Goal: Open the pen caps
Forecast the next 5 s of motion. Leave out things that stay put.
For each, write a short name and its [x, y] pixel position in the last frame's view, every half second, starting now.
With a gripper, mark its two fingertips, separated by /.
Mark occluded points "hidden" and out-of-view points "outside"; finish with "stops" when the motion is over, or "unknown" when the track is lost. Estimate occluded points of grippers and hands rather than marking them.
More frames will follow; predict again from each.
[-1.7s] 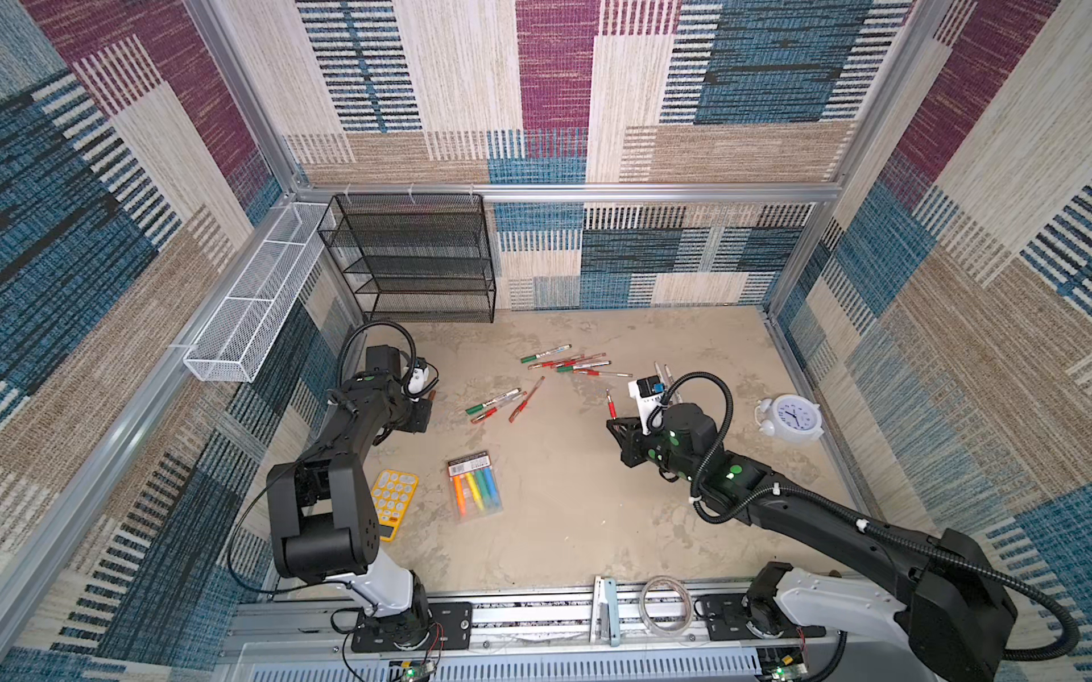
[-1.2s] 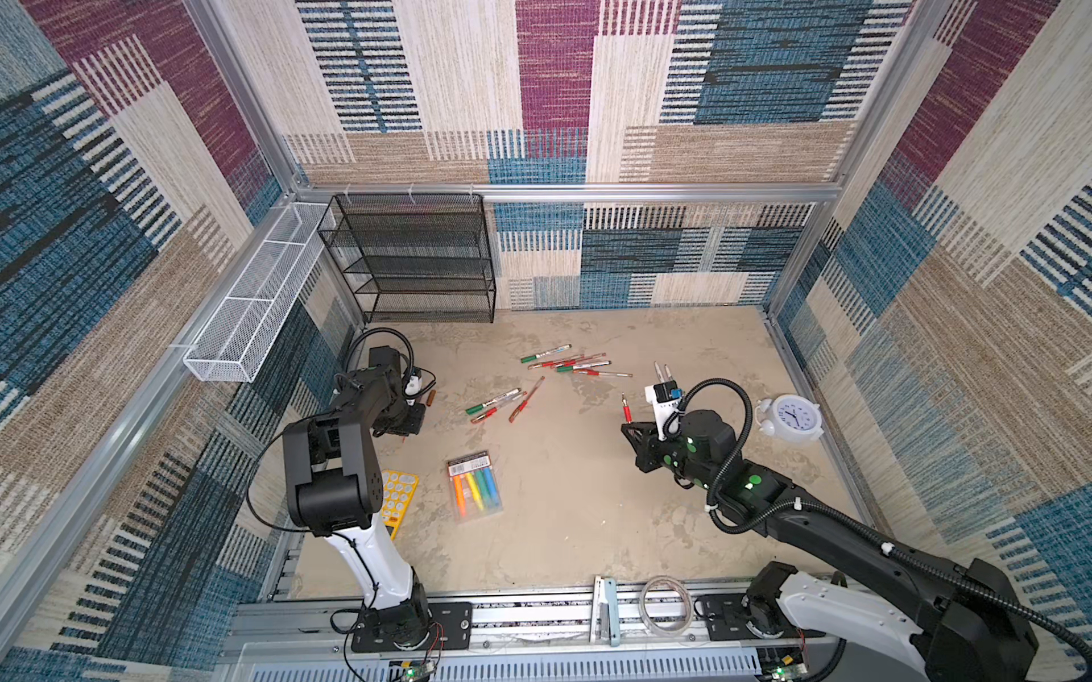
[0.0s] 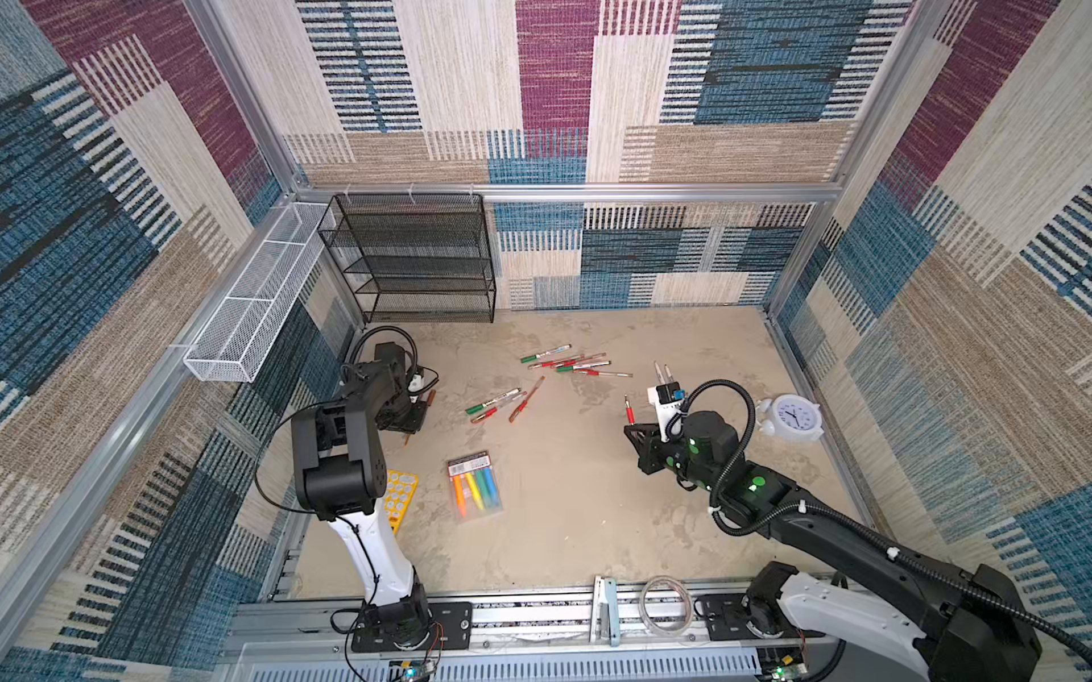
red pen: [633, 426] [635, 418] [660, 425] [685, 433] [697, 434] [696, 431] [696, 431] [696, 431] hidden hidden hidden
robot's left gripper: [403, 428]/[415, 430] [400, 415]/[426, 420] [415, 416]/[452, 421] stops
robot's right gripper: [626, 429]/[629, 428] [621, 411]/[624, 410] [643, 409]/[647, 409] [683, 430]/[686, 429] [694, 435]/[698, 434] [692, 430]/[700, 429] [687, 414]/[702, 414] [609, 399]/[635, 395] [536, 376]/[566, 370] [506, 362]/[531, 359] [510, 380]/[533, 378]

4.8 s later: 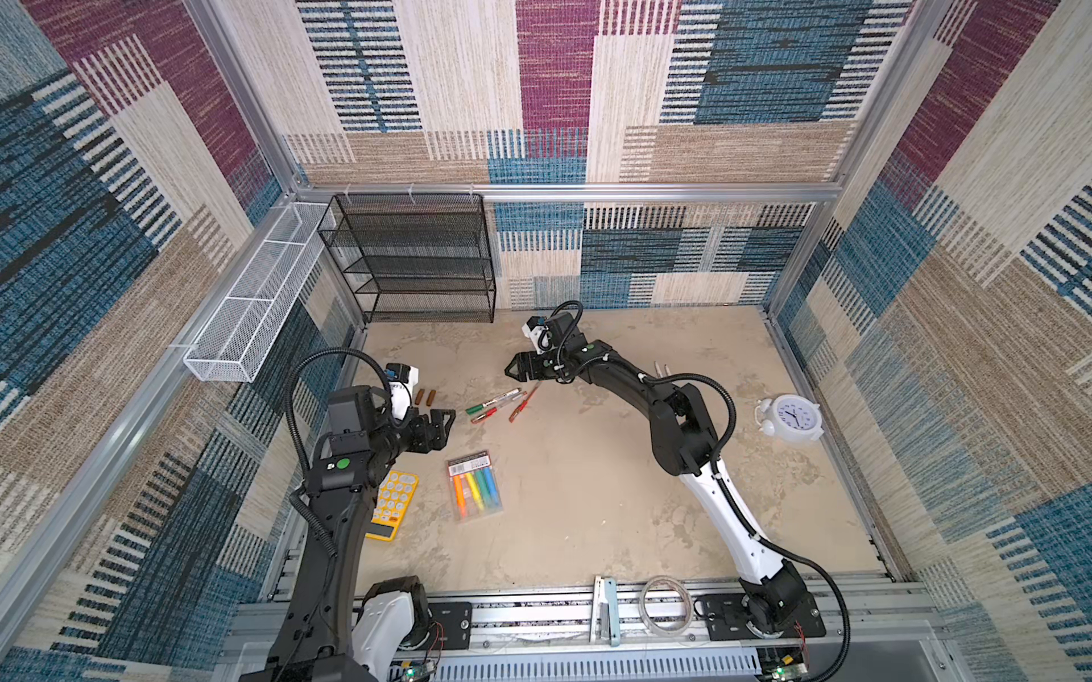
red pen: [526, 399] [530, 404] [529, 420] [530, 420] [535, 424] [552, 438] [536, 429] [510, 429] [492, 437] [486, 442] [484, 442]
translucent red pen cap: [514, 414] [510, 408] [510, 411] [511, 411] [517, 414] [535, 422] [521, 406] [497, 404] [479, 413] stops
robot's left gripper: [418, 411]/[453, 414] [418, 411]/[453, 413] [418, 411]/[453, 414] [418, 411]/[453, 413] [417, 411]/[453, 413] [426, 406]/[458, 409] [449, 406]/[472, 410] [475, 412]/[491, 413] [474, 407]/[482, 405] stops
robot's right gripper: [506, 371]/[528, 369] [522, 398]/[544, 393] [527, 435]/[544, 426] [528, 421]/[540, 414] [533, 425]/[537, 421] [560, 446]/[561, 445] [533, 434]/[535, 433] [510, 429]/[512, 428] [490, 440]/[492, 439] [485, 445]/[489, 442] [477, 445]/[482, 441]

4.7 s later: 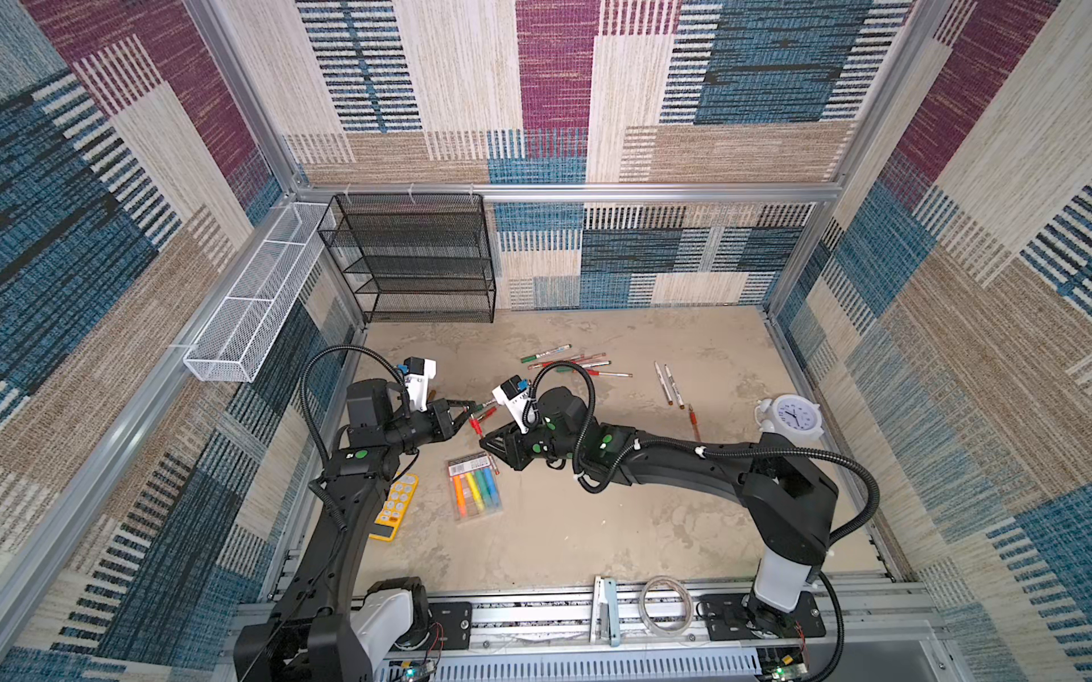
red pen: [485, 442] [483, 442] [510, 469] [551, 452] [593, 436] [625, 433] [637, 434] [644, 432] [651, 429] [663, 430] [676, 432]
translucent red pen cap: [473, 418] [471, 418] [464, 411] hidden hidden [418, 439] [414, 441] [418, 439] [424, 438] hidden hidden
robot's left gripper: [473, 406]/[475, 405] [472, 407]/[474, 407] [465, 404]/[467, 403] [443, 390]/[446, 389] [430, 413]/[433, 412] [422, 433]/[426, 433] [418, 435]/[421, 435] [421, 429]/[431, 430] [413, 418]/[437, 423] [407, 404]/[452, 410] [394, 399]/[442, 399]
robot's right gripper: [480, 443]/[486, 439] [478, 446]/[479, 445] [504, 472]/[506, 470] [533, 464]/[535, 462] [586, 443]/[589, 441] [622, 437]/[625, 436] [631, 439]/[634, 438] [640, 437]/[643, 437] [643, 435]/[646, 434] [667, 428]/[670, 428] [678, 432]/[681, 432]

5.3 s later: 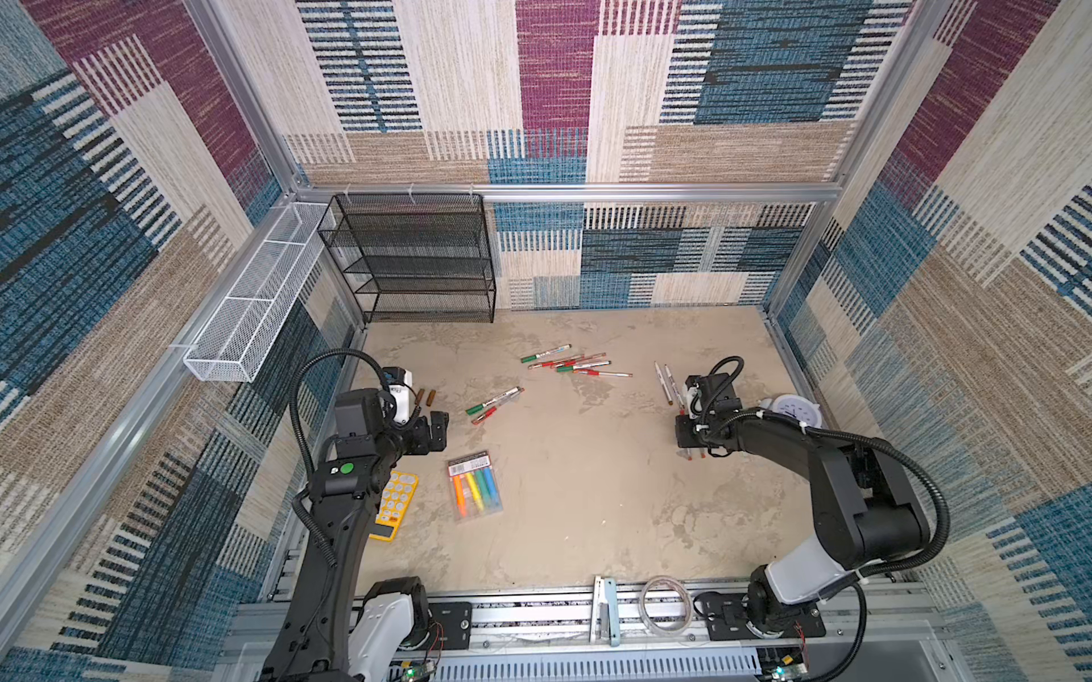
red pen with clear barrel: [497, 406] [497, 406] [497, 406] [497, 406] [497, 406] [497, 406] [496, 407] [493, 415] [491, 422] stops
robot's left gripper: [401, 417]/[447, 417] [403, 419]/[448, 419] [399, 419]/[445, 418] [395, 419]/[442, 418] [395, 418]/[442, 418] [395, 418]/[442, 417] [395, 418]/[442, 417] [395, 418]/[441, 417] [395, 418]/[442, 417] [394, 417]/[441, 416] [383, 398]/[432, 398]
robot's right gripper: [681, 433]/[684, 433] [674, 427]/[684, 427] [663, 401]/[681, 399] [586, 391]/[609, 386] [524, 374]/[546, 369] [504, 372]/[523, 368] [502, 384]/[518, 381] [505, 410]/[522, 405] [494, 430]/[511, 421] [490, 423]/[503, 413] [496, 428]/[500, 424]

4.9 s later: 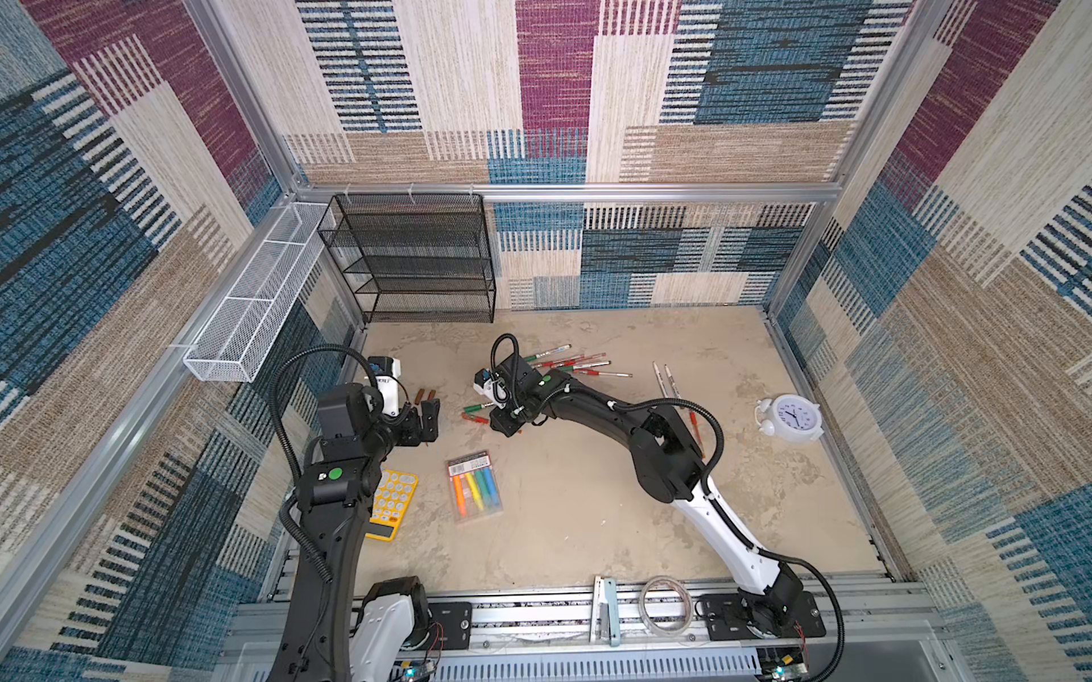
red pen with clear barrel: [495, 426] [510, 435] [521, 427] [523, 425] [513, 431] [507, 433] [504, 434] [507, 440] [514, 442] [525, 456] [516, 444]
translucent red pen cap: [476, 419] [491, 423] [503, 409] [506, 403] [497, 407] [492, 410] [490, 411] [492, 417] [493, 422] [503, 437] [497, 425]
robot's left gripper: [389, 402]/[438, 403] [381, 394]/[431, 394] [435, 408]/[470, 415] [470, 407]/[488, 409] [486, 401]/[497, 400] [490, 397]/[491, 397] [488, 399]/[490, 399] [488, 406]/[489, 406] [485, 412]/[486, 412] [472, 399]/[481, 399] [489, 412]/[500, 412]
robot's right gripper: [493, 429]/[500, 423] [515, 438]/[517, 436] [530, 441]/[532, 439] [530, 428]/[532, 427] [510, 433]/[512, 432] [508, 439]/[509, 437] [495, 435]/[504, 427] [501, 440]/[503, 438] [514, 446]/[516, 444] [523, 459]/[525, 457] [512, 446]/[514, 443]

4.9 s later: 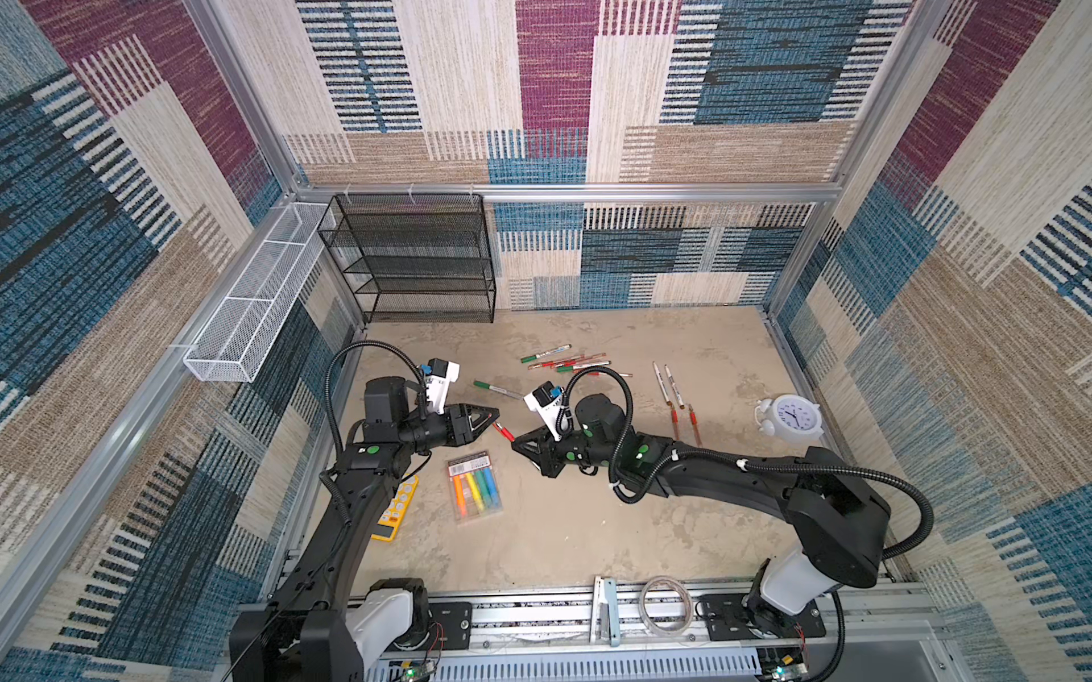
red pen with clear barrel: [517, 443] [514, 447] [531, 450] [548, 454] [586, 449] [620, 448] [630, 446] [642, 439] [654, 436] stops
translucent red pen cap: [497, 425] [498, 425] [482, 420] [466, 415] [452, 425] [443, 440] [442, 442] [445, 442] hidden hidden hidden
robot's left gripper: [487, 413]/[498, 412] [498, 413]/[499, 413] [494, 417]/[496, 417] [471, 394]/[473, 393] [453, 415]/[456, 414] [443, 429]/[446, 429] [439, 434]/[449, 434] [429, 416]/[452, 415] [426, 418]/[459, 421] [418, 412]/[455, 414] [417, 412]/[454, 414]
robot's right gripper: [513, 446]/[515, 444] [509, 446]/[511, 444] [519, 454]/[521, 451] [541, 467]/[544, 465] [582, 447]/[585, 446] [622, 449]/[625, 449] [627, 448]/[630, 447] [636, 434]/[639, 433] [649, 430]/[652, 430] [656, 429]/[659, 429] [653, 420]/[666, 421]

